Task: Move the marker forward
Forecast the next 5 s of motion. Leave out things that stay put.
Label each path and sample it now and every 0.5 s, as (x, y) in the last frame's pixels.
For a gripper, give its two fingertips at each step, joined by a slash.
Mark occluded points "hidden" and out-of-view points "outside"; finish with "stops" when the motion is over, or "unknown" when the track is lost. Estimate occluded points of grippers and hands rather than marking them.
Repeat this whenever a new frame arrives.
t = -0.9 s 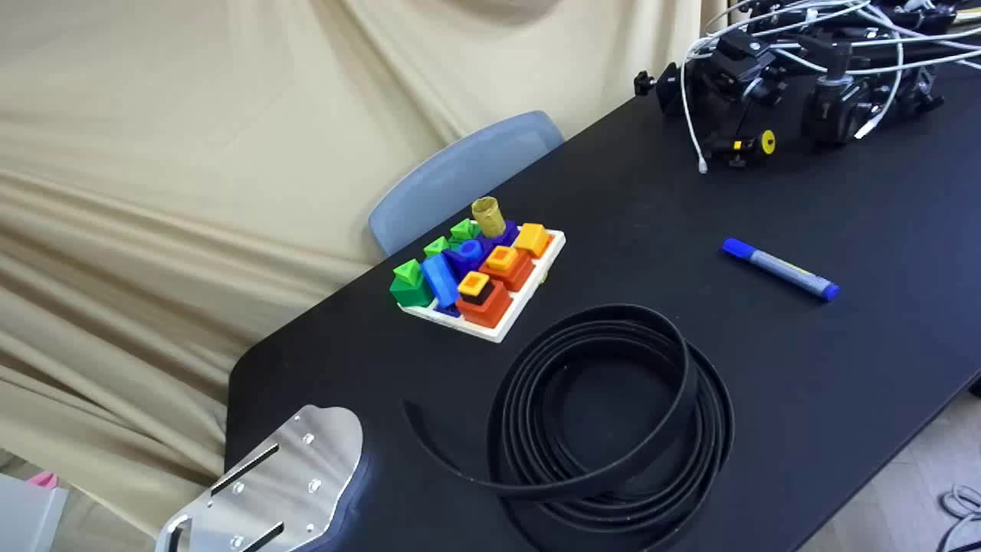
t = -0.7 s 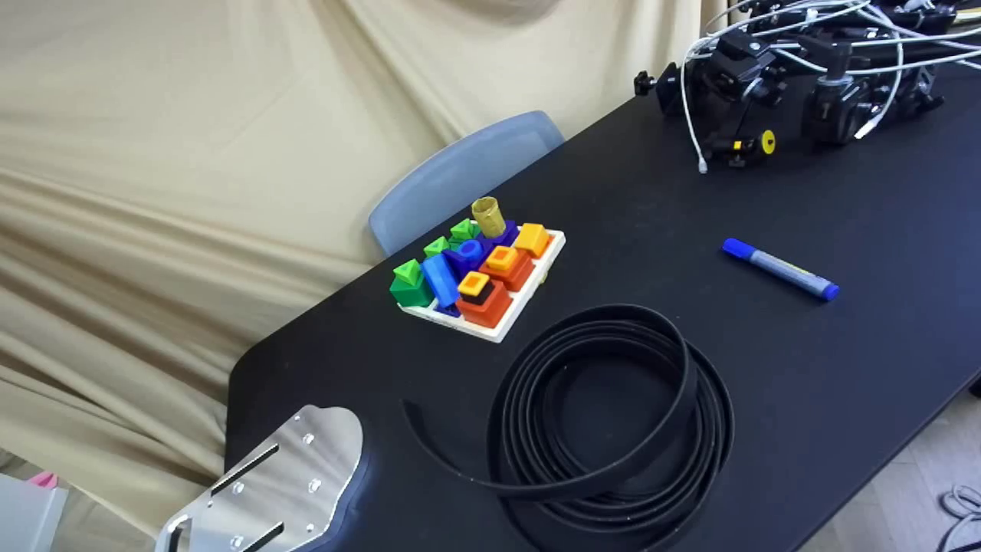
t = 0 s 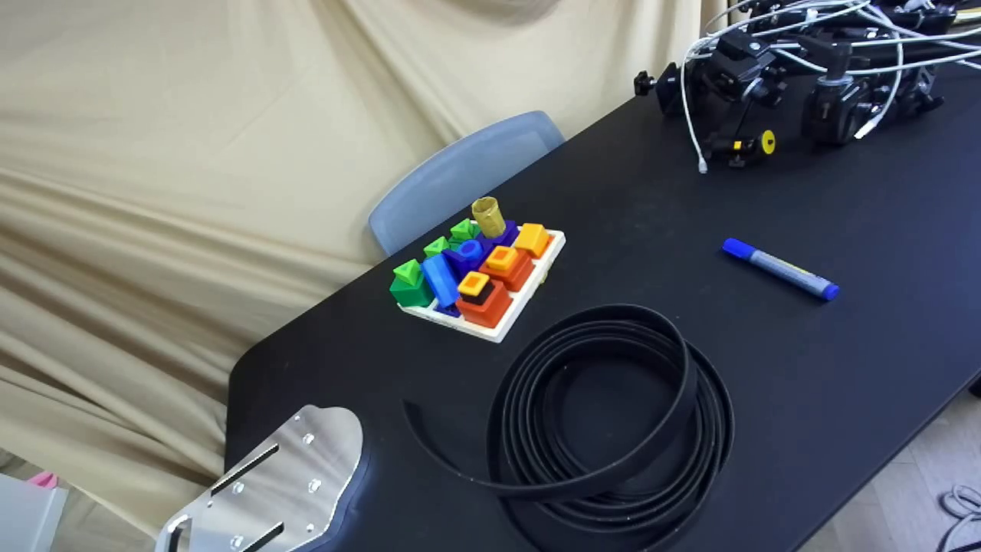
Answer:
robot gripper: outside outside (677, 123)/(771, 92) (731, 160)/(822, 133) (736, 173)/(821, 140) (793, 216)/(848, 160) (811, 239)/(860, 185) (784, 244)/(835, 190) (791, 271)/(843, 213) (784, 284)/(837, 230) (771, 288)/(811, 253)

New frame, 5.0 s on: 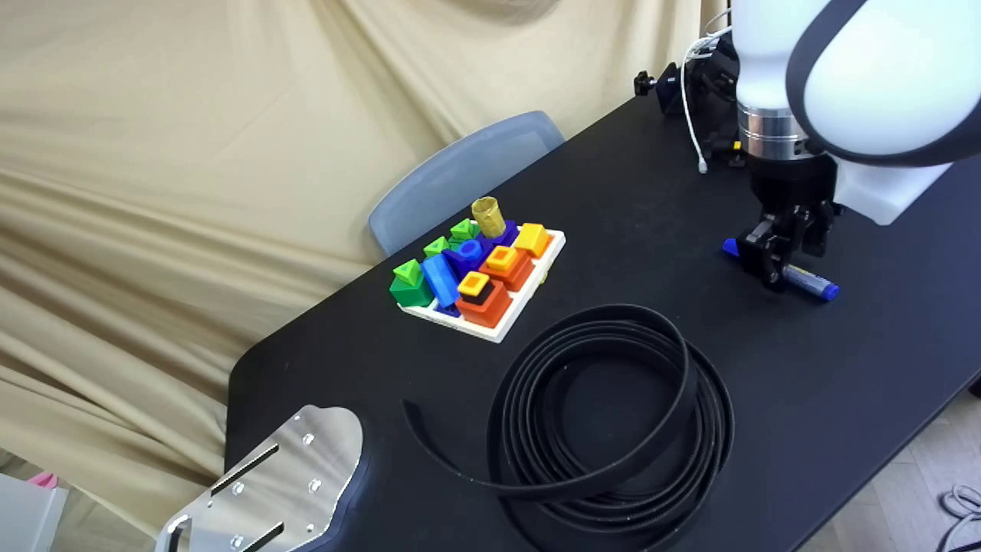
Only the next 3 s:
blue marker: (780, 268) (770, 276) (737, 245) (704, 213) (688, 218) (688, 230) (688, 228)
robot gripper: (771, 288)/(811, 253) (764, 283)/(776, 269) (730, 252)/(742, 239) (696, 222)/(709, 209) (682, 226)/(694, 213) (679, 236)/(694, 223) (674, 238)/(697, 219)

